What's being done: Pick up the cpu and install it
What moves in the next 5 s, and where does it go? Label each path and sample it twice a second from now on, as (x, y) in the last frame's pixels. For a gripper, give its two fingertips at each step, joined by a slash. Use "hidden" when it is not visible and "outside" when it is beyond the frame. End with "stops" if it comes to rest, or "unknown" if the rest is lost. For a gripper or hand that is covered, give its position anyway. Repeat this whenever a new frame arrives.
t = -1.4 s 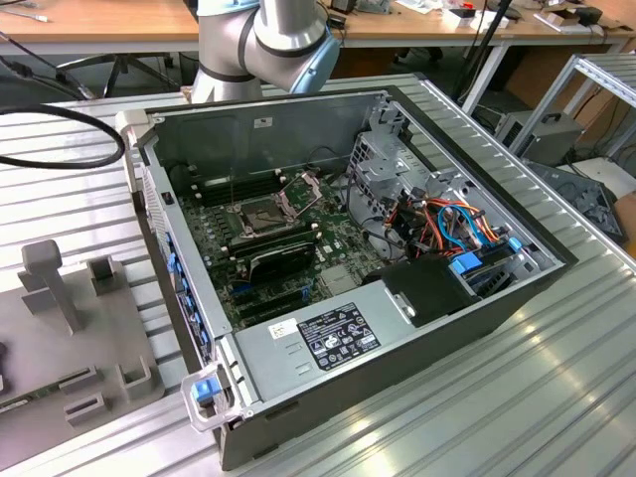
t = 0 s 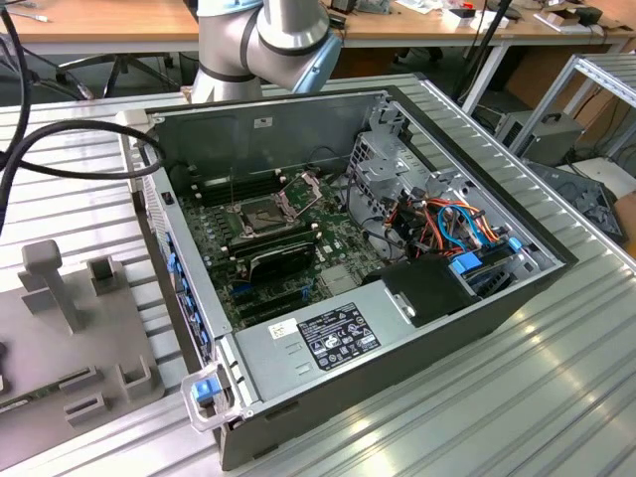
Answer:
gripper: outside outside outside outside outside outside (1, 327)/outside stops

